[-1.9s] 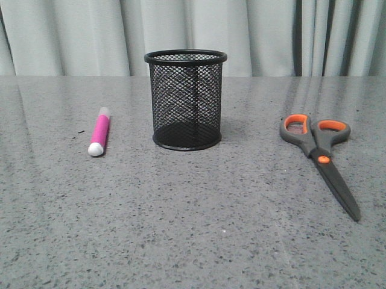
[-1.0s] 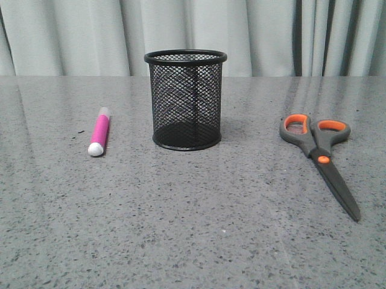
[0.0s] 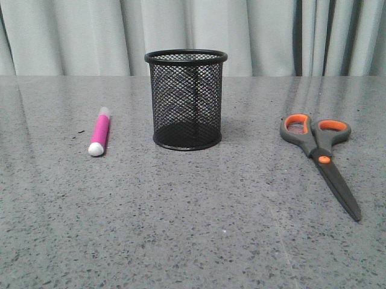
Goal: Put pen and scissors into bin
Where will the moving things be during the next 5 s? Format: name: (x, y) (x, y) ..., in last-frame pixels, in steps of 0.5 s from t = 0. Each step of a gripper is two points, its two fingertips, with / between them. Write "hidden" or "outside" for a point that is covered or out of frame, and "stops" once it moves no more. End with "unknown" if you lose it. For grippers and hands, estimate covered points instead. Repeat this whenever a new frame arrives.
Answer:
pink pen: (100, 131) (100, 131) (100, 131) (99, 131) (99, 131) (98, 131) (94, 130) (78, 97) hidden (203, 38) (191, 64)
robot's left gripper: outside outside outside (57, 46)/(74, 32) (88, 110)/(109, 108) (94, 126)/(114, 126) (101, 126)/(108, 126) (92, 119)/(97, 119) outside (214, 10)/(221, 9) (206, 40)/(221, 39)

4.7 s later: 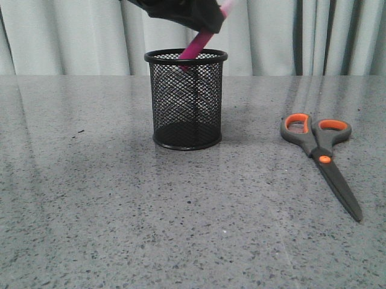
pink pen: (203, 38) (184, 81) (184, 83) (183, 85) stops
grey and orange scissors: (322, 153) (322, 153) (322, 153) (322, 153) (322, 153) (322, 153) (324, 152) (327, 151) (334, 111) (308, 37) (220, 2)
robot's left gripper: (216, 25)/(222, 25) (197, 28)/(225, 27) outside outside outside outside outside outside outside stops
robot's right gripper: outside outside outside outside (328, 107)/(371, 107) (295, 136)/(337, 137) (296, 141)/(337, 140) (302, 148)/(335, 147) (315, 134)/(333, 132) outside outside

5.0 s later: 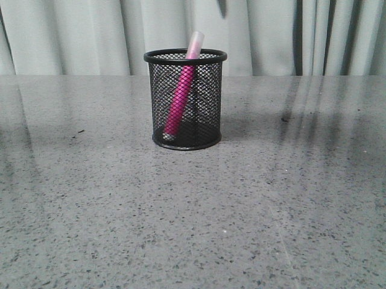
grey and orange scissors: (221, 2) (178, 7) (184, 25) (183, 41) (177, 56) (168, 66) stops
robot's right gripper: outside outside (173, 2)/(186, 4) (175, 34)/(187, 35) (171, 32)/(186, 34) (162, 23)/(189, 26) outside outside stops

